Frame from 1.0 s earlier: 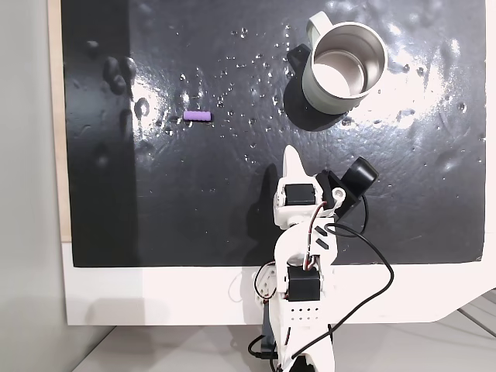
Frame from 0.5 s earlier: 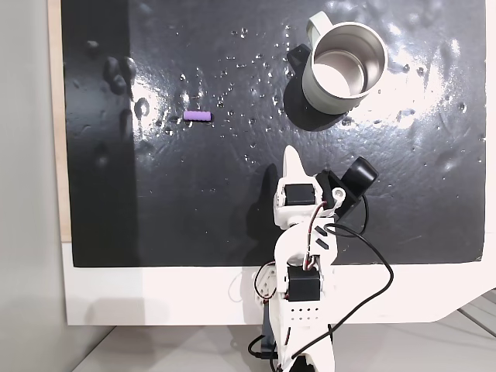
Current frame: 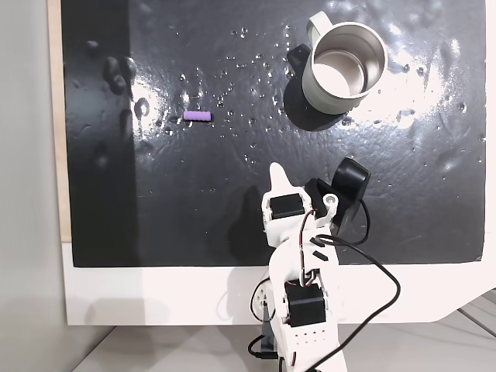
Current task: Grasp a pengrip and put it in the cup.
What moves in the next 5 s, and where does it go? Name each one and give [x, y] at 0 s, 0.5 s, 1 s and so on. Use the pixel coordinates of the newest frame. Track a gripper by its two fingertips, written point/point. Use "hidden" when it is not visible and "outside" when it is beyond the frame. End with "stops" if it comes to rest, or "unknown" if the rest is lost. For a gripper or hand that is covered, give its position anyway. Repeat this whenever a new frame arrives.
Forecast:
gripper: [281, 166]/[281, 166] [240, 150]/[240, 150] [212, 113]/[216, 78] [196, 120]/[198, 87] [199, 136]/[201, 110] [195, 128]/[195, 109] [195, 126]/[195, 124] [197, 84]/[197, 82] [246, 82]/[247, 80] [348, 72]/[349, 70] [350, 52]/[353, 46]

